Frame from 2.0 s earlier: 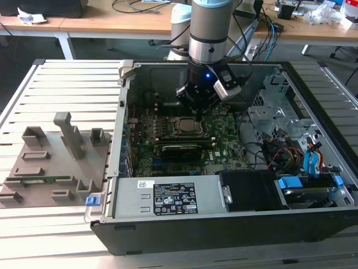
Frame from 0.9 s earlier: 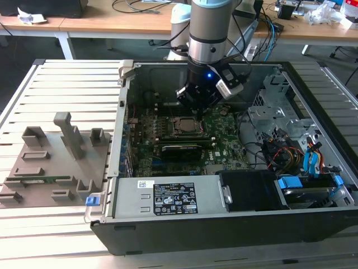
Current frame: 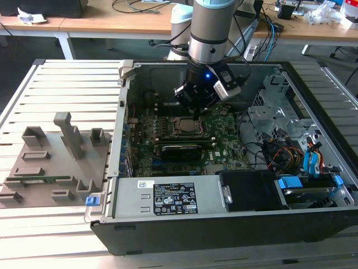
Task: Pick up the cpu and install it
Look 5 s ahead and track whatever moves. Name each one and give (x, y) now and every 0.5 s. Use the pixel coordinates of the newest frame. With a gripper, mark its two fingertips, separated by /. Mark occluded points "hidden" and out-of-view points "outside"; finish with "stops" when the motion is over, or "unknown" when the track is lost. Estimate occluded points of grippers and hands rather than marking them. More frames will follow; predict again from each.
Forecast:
gripper: (195, 122)/(194, 122) (195, 121)/(194, 121) (195, 121)/(194, 121) (195, 121)/(194, 121) (195, 120)/(195, 120) (195, 120)/(195, 120) (195, 120)/(195, 120) (193, 120)/(193, 120) (190, 120)/(189, 120) (190, 120)/(189, 120) (191, 112)/(190, 112)

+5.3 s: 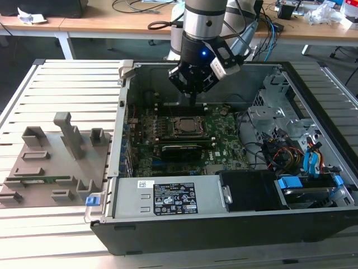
gripper: (191, 107)/(191, 107) (191, 105)/(190, 105) (186, 105)/(185, 105) (179, 105)/(179, 105) (173, 105)/(173, 105) (164, 105)/(164, 105) (161, 104)/(161, 104) (161, 103)/(161, 103) (163, 103)/(163, 103) (167, 104)/(166, 104) (170, 104)/(170, 104)

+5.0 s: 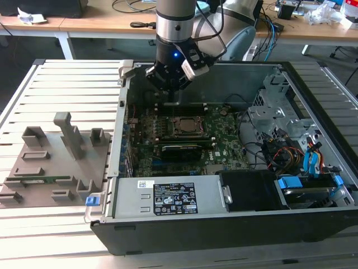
metal CPU socket lever: (175, 108) (180, 110) (184, 112) (184, 112) (184, 112) (184, 112) (184, 112) (184, 113) (185, 114) stops
gripper: (170, 104)/(170, 104) (173, 104)/(173, 104) (176, 104)/(176, 104) (178, 105)/(178, 105) (178, 109)/(178, 109) (179, 113)/(179, 113) (180, 115)/(180, 115) (181, 116)/(181, 116) (183, 117)/(183, 117) (185, 118)/(185, 118) (187, 120)/(187, 120)

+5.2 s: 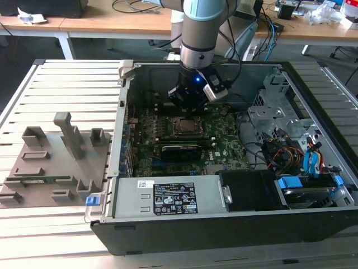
gripper: (188, 120)/(188, 120) (191, 120)/(191, 120) (193, 120)/(193, 120) (194, 119)/(193, 119) (194, 118)/(194, 118) (194, 121)/(194, 121) (194, 125)/(194, 125) (195, 128)/(195, 128) (195, 128)/(195, 128) (196, 122)/(196, 122) (197, 117)/(197, 117)

